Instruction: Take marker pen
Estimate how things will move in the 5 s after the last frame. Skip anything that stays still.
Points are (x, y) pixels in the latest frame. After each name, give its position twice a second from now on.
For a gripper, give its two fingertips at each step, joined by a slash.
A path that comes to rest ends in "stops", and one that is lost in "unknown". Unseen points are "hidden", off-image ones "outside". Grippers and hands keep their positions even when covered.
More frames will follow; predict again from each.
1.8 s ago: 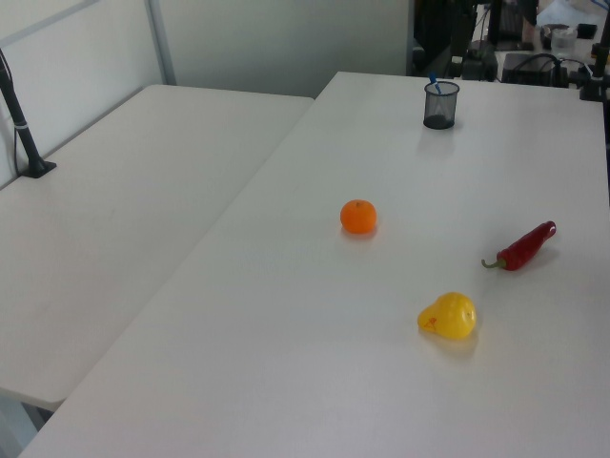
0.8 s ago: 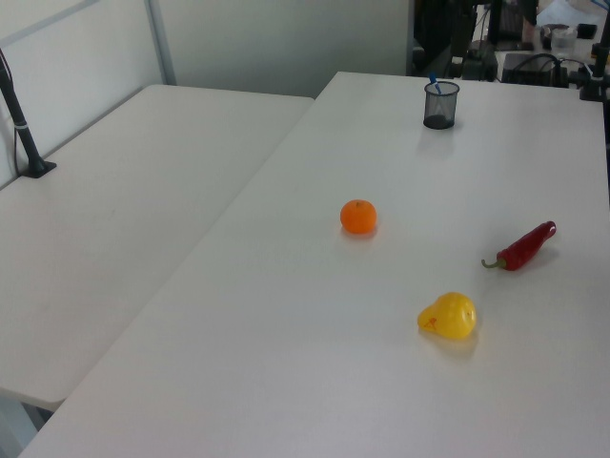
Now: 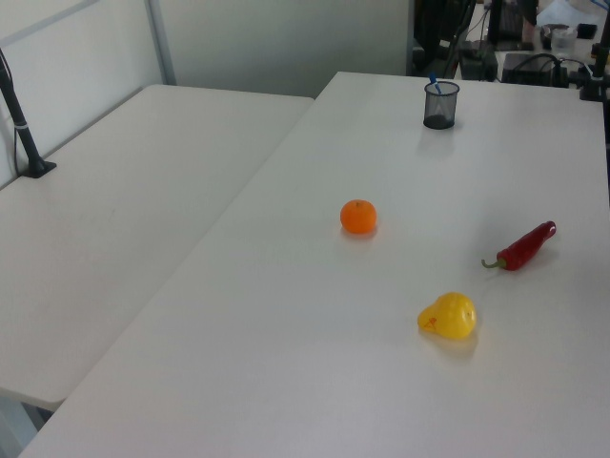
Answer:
gripper: (450, 45)/(440, 60) (442, 38)/(427, 55) (435, 42)/(416, 57) (433, 48)/(414, 60) (436, 58)/(416, 68) (444, 61)/(425, 70) (443, 63)/(425, 72) (441, 70)/(423, 79) (434, 76)/(422, 82) (429, 77)/(425, 79) (429, 63)/(425, 65)

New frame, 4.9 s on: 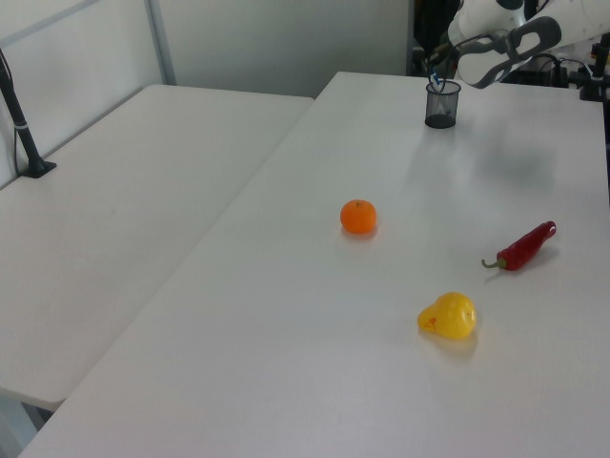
blue and white marker pen: (439, 93) (444, 50) (433, 18) (435, 49) (447, 111) (456, 176) (455, 220) (451, 240) (448, 248) stops
gripper: (429, 69)/(424, 71) (436, 18)/(430, 20) outside (415, 26)/(410, 27) (418, 98)/(414, 101) (423, 175)/(422, 178) (419, 218)/(418, 221) (417, 234)/(416, 238) (419, 221)/(412, 239) (413, 189)/(403, 208) (456, 101)/(445, 117)

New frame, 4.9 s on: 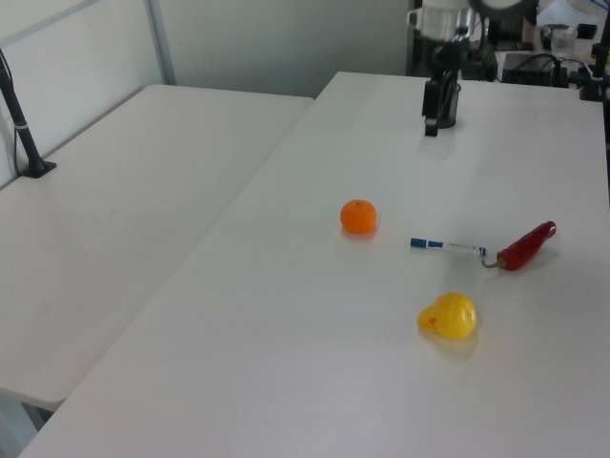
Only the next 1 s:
gripper: (440, 124)/(428, 141) (489, 66)/(478, 81) (491, 58)/(481, 73)

